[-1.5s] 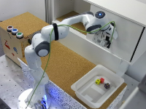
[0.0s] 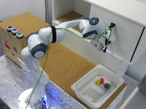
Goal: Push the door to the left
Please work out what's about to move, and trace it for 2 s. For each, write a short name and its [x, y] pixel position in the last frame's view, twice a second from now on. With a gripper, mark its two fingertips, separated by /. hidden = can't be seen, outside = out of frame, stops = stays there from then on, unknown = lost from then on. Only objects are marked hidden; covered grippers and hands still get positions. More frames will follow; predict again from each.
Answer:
white sliding cabinet door with black handle: [113, 33] [110, 32] [105, 29] [98, 26] [91, 22]
robot gripper: [113, 36]/[105, 32] [111, 35]/[104, 31] [106, 32]/[99, 28] [99, 28]/[92, 24] [92, 24]/[86, 20]

